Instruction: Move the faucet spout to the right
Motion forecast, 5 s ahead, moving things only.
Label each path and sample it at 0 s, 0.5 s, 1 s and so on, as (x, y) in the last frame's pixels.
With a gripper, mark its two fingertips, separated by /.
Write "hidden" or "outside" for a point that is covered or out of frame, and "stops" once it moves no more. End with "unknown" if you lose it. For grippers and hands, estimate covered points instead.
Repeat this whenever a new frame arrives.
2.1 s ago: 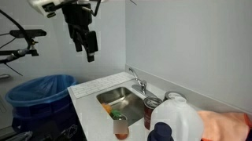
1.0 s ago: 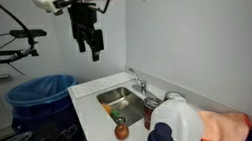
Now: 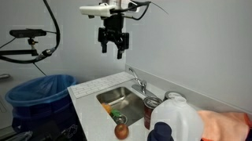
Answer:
gripper: (119, 59)/(105, 53) (115, 54)/(103, 49) (125, 53)/(114, 49) (128, 55)/(117, 51) (127, 57)/(117, 52) (130, 60)/(121, 56) (135, 63)/(127, 59) (137, 66)/(129, 61) (136, 70)/(129, 65) (133, 71)/(127, 65) (133, 71)/(128, 65)

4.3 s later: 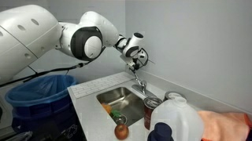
chrome faucet spout: (135, 76) (135, 76) (134, 77) (132, 78) (130, 80) (129, 82) (131, 83) (133, 85) stops
gripper: (134, 71)/(128, 65) (133, 71)/(128, 65) (132, 72)/(127, 66) (127, 74)/(122, 68) (123, 76)/(117, 70) (120, 78)/(114, 72) (120, 81)/(114, 74) (126, 85)/(120, 78) (127, 85)/(121, 78) (123, 84)/(117, 77) (127, 81)/(120, 75)

